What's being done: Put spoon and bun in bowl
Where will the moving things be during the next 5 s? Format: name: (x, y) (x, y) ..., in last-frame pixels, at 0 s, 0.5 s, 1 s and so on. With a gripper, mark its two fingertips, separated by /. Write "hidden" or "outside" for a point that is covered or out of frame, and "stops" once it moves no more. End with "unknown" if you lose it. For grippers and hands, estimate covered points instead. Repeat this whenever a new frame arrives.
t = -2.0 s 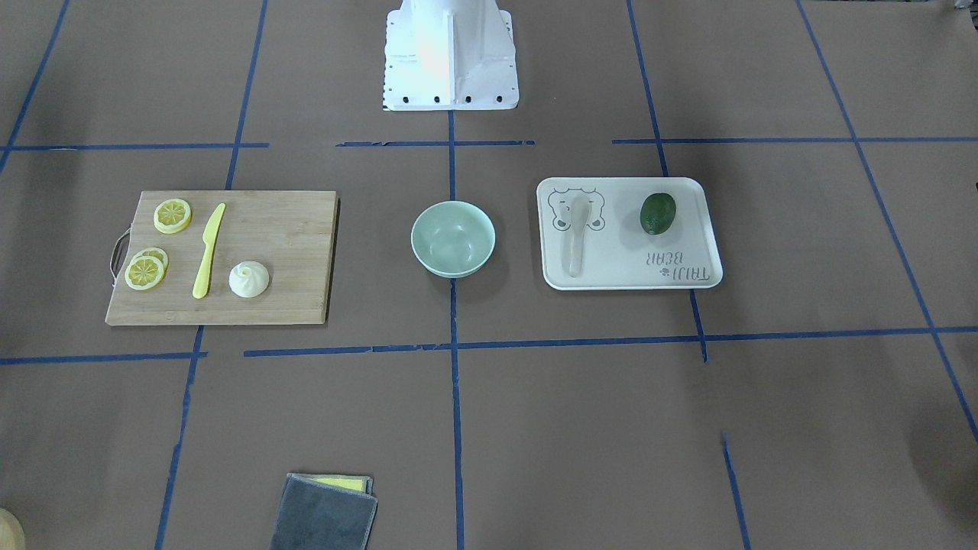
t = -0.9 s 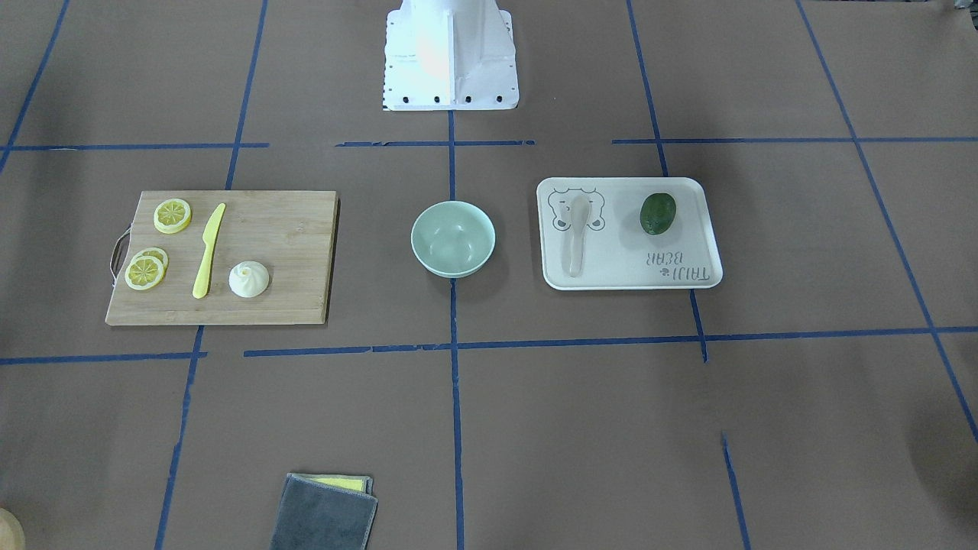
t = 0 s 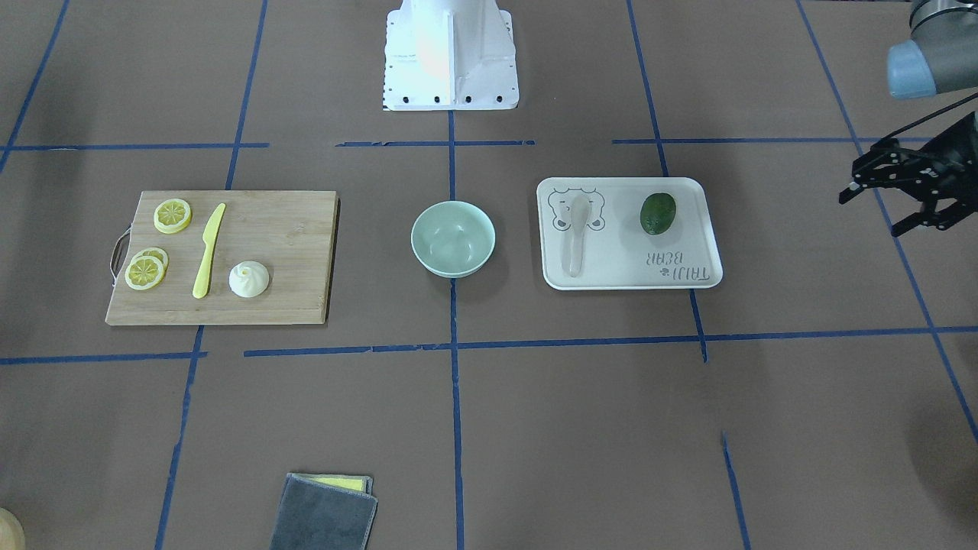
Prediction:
white spoon: (578, 231) (578, 231) (578, 231) (578, 231) (578, 231) (578, 231) (578, 231) (568, 230) (557, 228) (531, 232) (477, 244)
robot's left gripper: (895, 230)/(845, 201) (777, 240)/(729, 212) (677, 248)/(628, 226) (629, 252)/(585, 236) (604, 248)/(567, 234) (593, 250)/(568, 240) (591, 250)/(570, 242) (588, 250)/(571, 244) (579, 245)/(570, 242) (515, 235)/(506, 231) (446, 247)/(437, 242)

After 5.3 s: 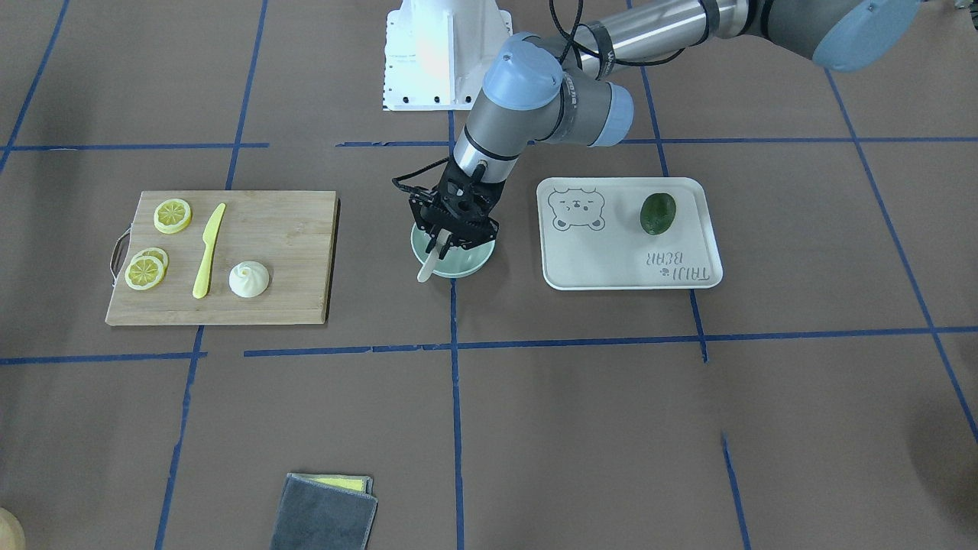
white bun: (249, 278) (249, 278) (249, 278) (249, 278) (249, 278) (249, 278) (248, 282) (302, 262) (360, 239) (417, 219) (455, 226)
robot's left gripper: (441, 257)/(432, 253) (463, 265)/(444, 257) (545, 293)/(509, 277) (606, 289)/(569, 271) (610, 285)/(572, 266) (610, 283)/(571, 264) (610, 282)/(571, 264) (610, 274)/(570, 255) (628, 254)/(587, 235) (635, 248)/(593, 229) (635, 248)/(592, 227)
robot's right gripper: outside outside (145, 237)/(91, 239) (255, 254)/(200, 254) (277, 271)/(225, 268) (275, 280)/(229, 277) (256, 286)/(236, 284) (250, 280)/(242, 279) (317, 253)/(306, 251) (421, 221)/(407, 218) (457, 230)/(429, 225)

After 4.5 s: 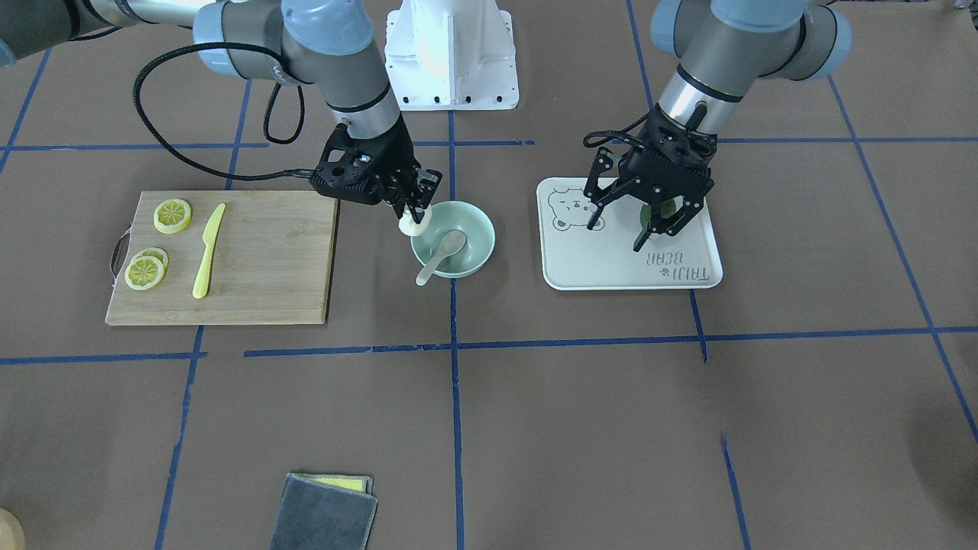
white bun: (414, 218) (453, 225) stops
robot's left gripper: (635, 248)/(593, 229) (635, 248)/(592, 227) (647, 250)/(602, 230) (756, 266)/(699, 242) (954, 251)/(887, 225) outside outside outside outside stops
robot's right gripper: (417, 221)/(403, 218) (456, 230)/(428, 224) (443, 233)/(395, 225) (285, 273)/(227, 271) (50, 282)/outside outside outside outside outside outside outside

